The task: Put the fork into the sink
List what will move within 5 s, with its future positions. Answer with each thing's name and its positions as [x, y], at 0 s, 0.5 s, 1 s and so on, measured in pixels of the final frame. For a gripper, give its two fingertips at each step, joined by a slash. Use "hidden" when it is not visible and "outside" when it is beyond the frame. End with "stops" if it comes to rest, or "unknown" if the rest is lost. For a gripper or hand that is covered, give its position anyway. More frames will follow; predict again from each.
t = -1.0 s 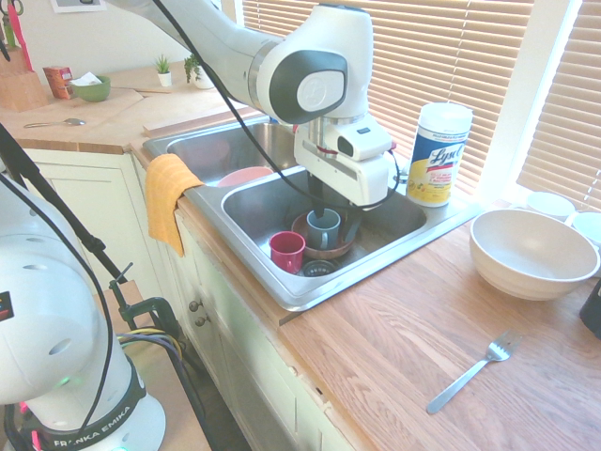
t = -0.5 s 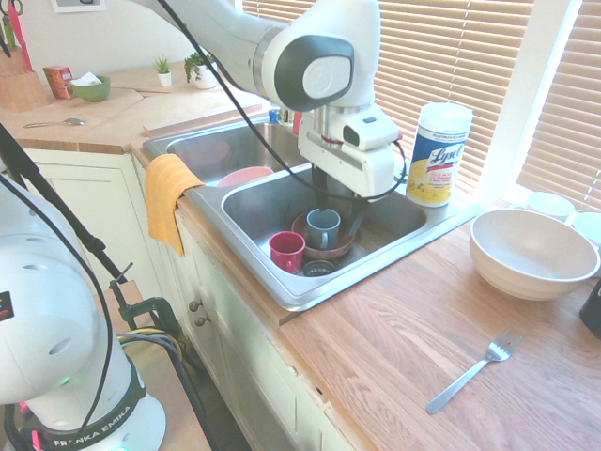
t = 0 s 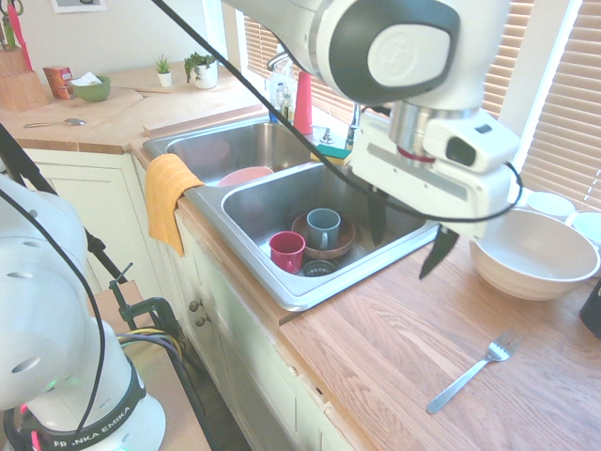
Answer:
silver fork: [474, 370] [474, 370] [474, 370] [474, 370] [474, 370] [473, 370] [475, 346] [476, 263] [378, 191] [344, 200] [339, 224]
gripper: [427, 273]/[384, 244] [471, 347]/[422, 309] [479, 373]/[433, 332] [495, 374]/[453, 337] [491, 377]/[464, 353] [478, 368]/[473, 364] [483, 355]/[483, 355] [490, 267]/[490, 267] [381, 182]/[381, 182] [346, 202]/[346, 202] [337, 235]/[337, 235]

